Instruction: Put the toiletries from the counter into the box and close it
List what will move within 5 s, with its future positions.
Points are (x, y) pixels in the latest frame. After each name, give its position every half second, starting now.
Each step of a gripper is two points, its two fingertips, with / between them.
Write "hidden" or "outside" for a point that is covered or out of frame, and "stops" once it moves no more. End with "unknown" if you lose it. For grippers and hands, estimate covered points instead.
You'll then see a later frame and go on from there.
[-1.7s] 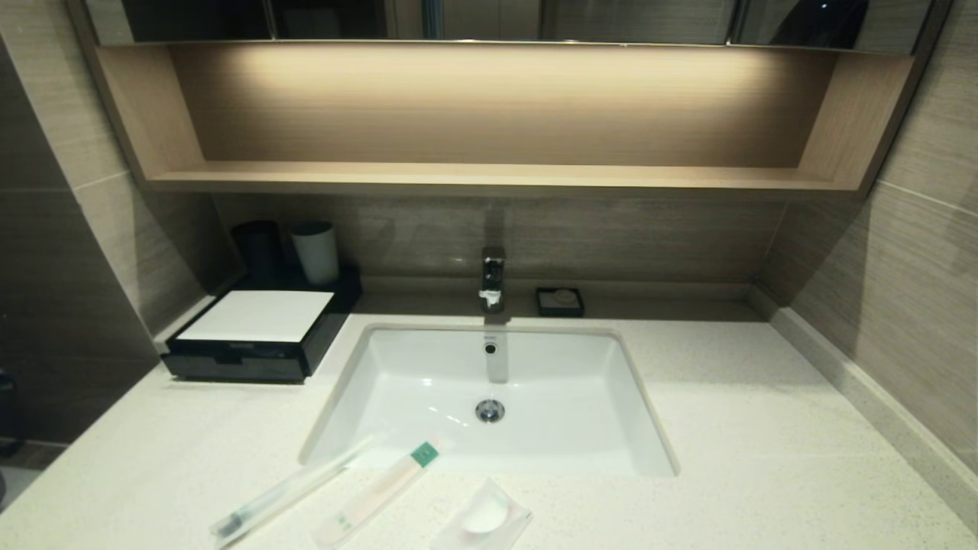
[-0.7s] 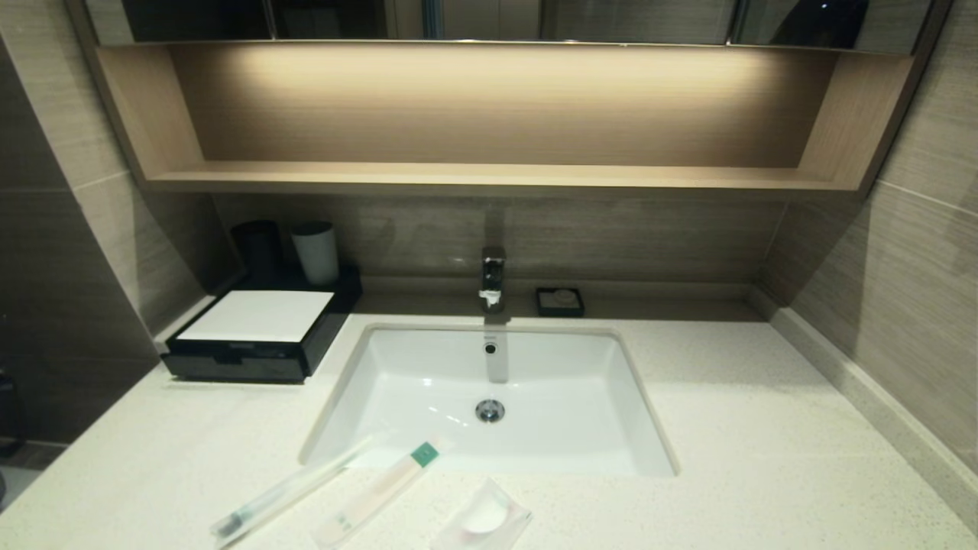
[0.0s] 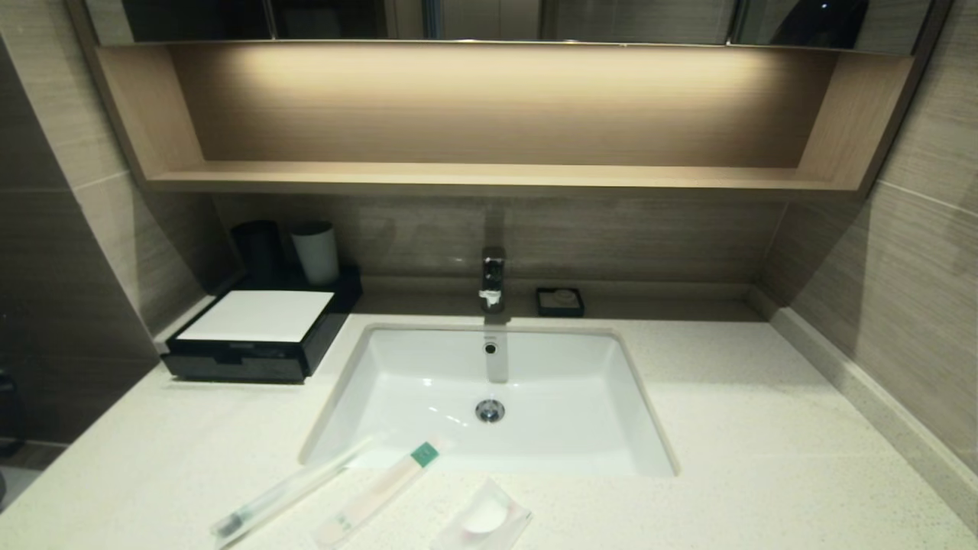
robot's left gripper: outside outside outside outside (75, 403)/(78, 403) (130, 374)/(133, 374) (165, 359)/(167, 359) (195, 348)/(197, 348) (210, 357)/(212, 357) (217, 361)/(219, 361) (222, 360)/(224, 360)

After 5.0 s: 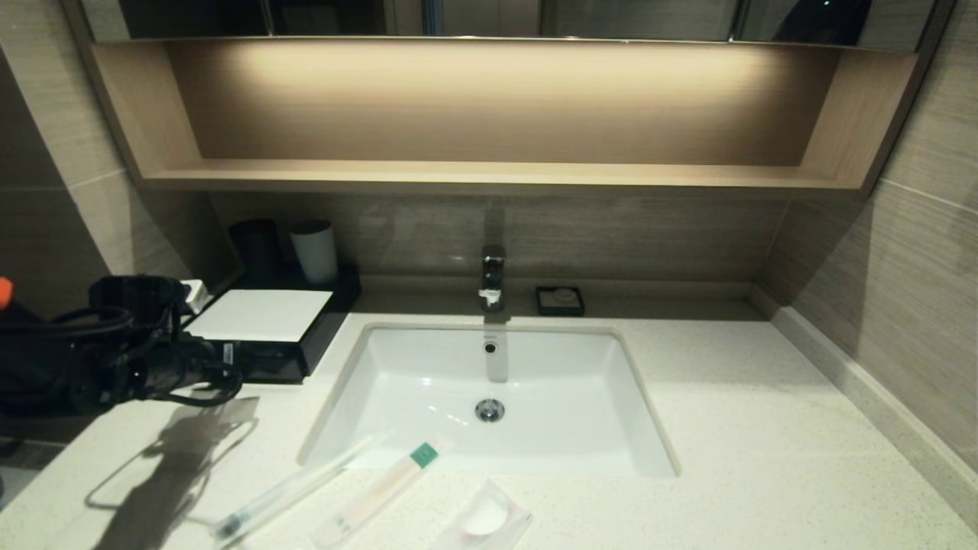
black box drawer: (252, 335) (252, 335) (252, 335) (252, 335) (252, 335) (252, 335) (252, 335) (251, 336) (248, 340) (244, 346) (241, 352)
robot's left gripper: (222, 360)/(224, 360) (225, 361)/(227, 361) (225, 355)/(227, 355) (228, 354)/(230, 354) (234, 351)/(236, 351) (242, 349)/(244, 349) (242, 350)/(244, 350) (240, 353)/(242, 353) (236, 367)/(238, 367) (231, 377)/(232, 376) (227, 383)/(229, 383)

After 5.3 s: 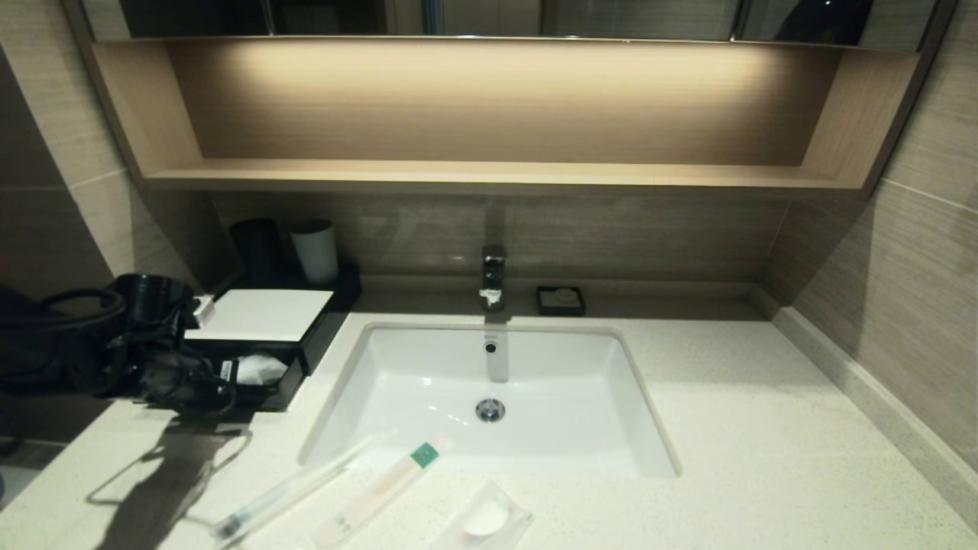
black box drawer: (238, 356) (237, 359) (234, 365) (228, 372) (222, 381) (215, 389) stops
robot's left gripper: (223, 388)/(225, 388) (219, 392)/(220, 392) (215, 400)/(217, 400) (209, 411)/(211, 411) (203, 420)/(205, 420) (193, 432)/(195, 432) (187, 442)/(190, 442) (180, 442)/(182, 442) (171, 406)/(174, 406) (181, 394)/(183, 394) (219, 400)/(221, 400)

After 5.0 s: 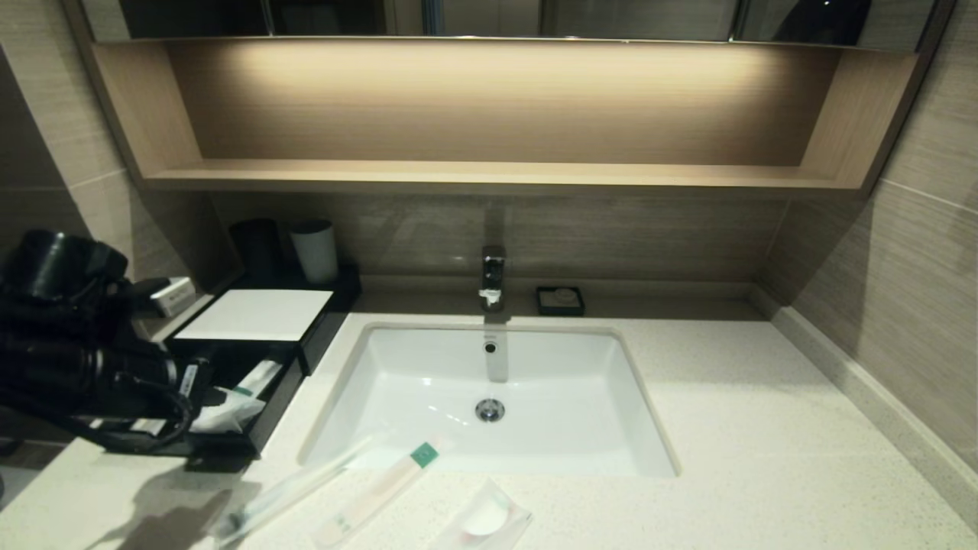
robot's left gripper: (219, 400)/(221, 400) (235, 389)/(237, 390) (216, 470)/(218, 472) (215, 497)/(216, 499) (229, 509)/(229, 511) (230, 513)/(231, 514) (227, 519)/(228, 521) (222, 503)/(234, 530) (221, 491)/(245, 544) (223, 489)/outside (224, 489)/outside

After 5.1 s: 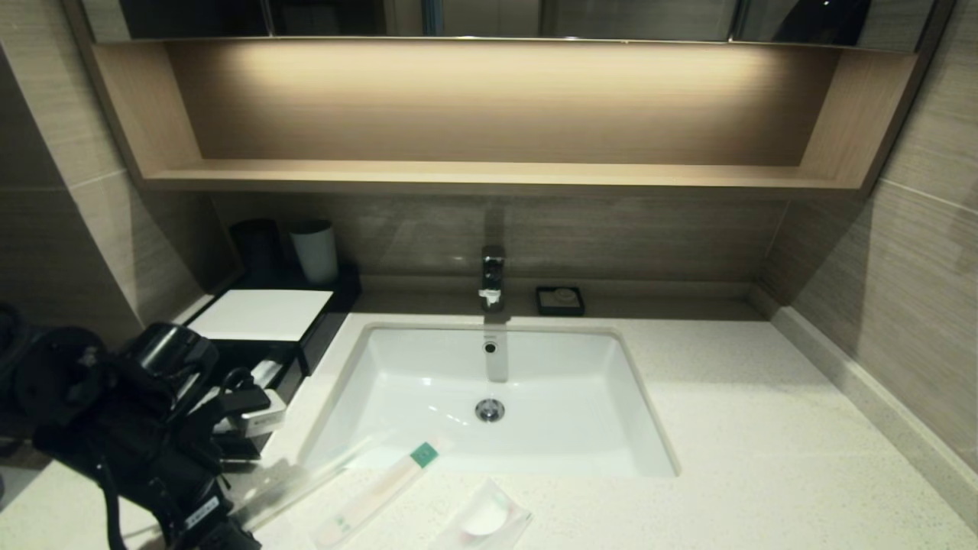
wrapped toothbrush: (293, 490) (293, 490) (293, 490) (293, 490) (294, 490) (296, 489) (291, 487) (285, 475) (275, 449) (215, 408) (155, 367)
robot's left gripper: (224, 489)/outside (224, 488)/outside (221, 491)/outside (223, 493)/outside (230, 489)/outside (233, 497)/(255, 543) (237, 522)/(239, 526) (231, 513)/(233, 517) (214, 498)/(217, 502) (194, 433)/(199, 433) (119, 415)/(126, 414)

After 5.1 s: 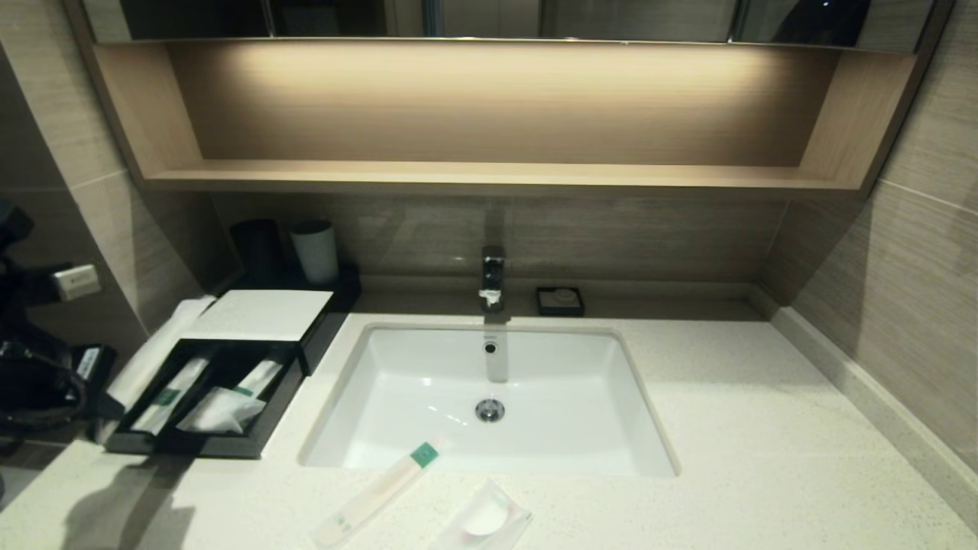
wrapped toothbrush: (147, 362) (119, 374) (128, 397) (146, 399) (155, 390) (165, 387) (173, 384) (179, 385) (183, 387) (187, 388) (196, 394)
robot's left gripper: (110, 417)/(117, 416) (75, 421)/(82, 420) (80, 440)/(87, 439) (98, 437)/(104, 436) (114, 422)/(120, 422) (134, 414)/(139, 414) (146, 407)/(151, 407) (160, 404)/(164, 404) (171, 401)/(176, 401) (178, 398)/(183, 398) (173, 392)/(205, 391)

